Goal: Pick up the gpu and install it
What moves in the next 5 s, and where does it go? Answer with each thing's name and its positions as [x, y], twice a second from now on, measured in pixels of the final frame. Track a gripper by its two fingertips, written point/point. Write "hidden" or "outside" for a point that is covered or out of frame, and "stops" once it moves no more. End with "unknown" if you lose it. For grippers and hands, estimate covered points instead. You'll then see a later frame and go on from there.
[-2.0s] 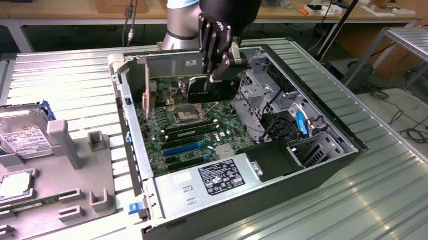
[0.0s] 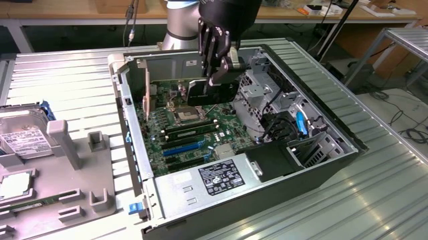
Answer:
green graphics card with black cooler: [191, 93] [191, 94] [191, 94] [191, 94] [191, 95] [191, 95] [190, 97] [190, 98] [190, 99] [189, 101] [189, 103]
gripper: [206, 84]/[209, 91] [206, 84]/[209, 91] [205, 84]/[208, 90] [205, 84]/[208, 91] [205, 86]/[207, 93] [205, 86]/[207, 93] [204, 88]/[207, 95] [204, 90]/[207, 96] [204, 91]/[207, 97] [203, 93]/[206, 99] [203, 95]/[206, 102]

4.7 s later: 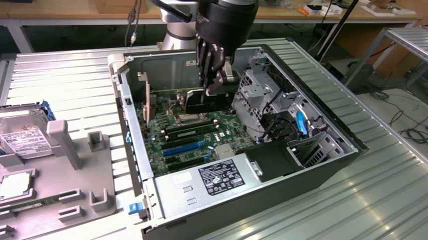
green graphics card with black cooler: [189, 102] [189, 103] [189, 104] [189, 104] [189, 105] [189, 105] [189, 106] [189, 108] [188, 109] stops
gripper: [203, 94]/[206, 100] [203, 96]/[206, 102] [203, 96]/[206, 102] [203, 96]/[206, 102] [203, 96]/[206, 102] [203, 97]/[206, 103] [203, 98]/[205, 105] [202, 99]/[205, 106] [202, 101]/[205, 107] stops

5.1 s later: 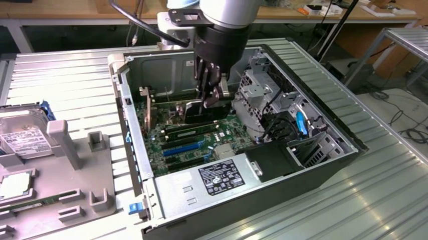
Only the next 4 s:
green graphics card with black cooler: [187, 113] [187, 115] [186, 118] [186, 120] [185, 122] [184, 123] [183, 124] stops
gripper: [202, 104]/[204, 111] [201, 106]/[204, 112] [200, 110]/[203, 117] [200, 113]/[202, 119] [199, 114]/[202, 121] [198, 116]/[201, 122] [198, 116]/[201, 122] [198, 116]/[200, 123] [195, 118]/[197, 124]

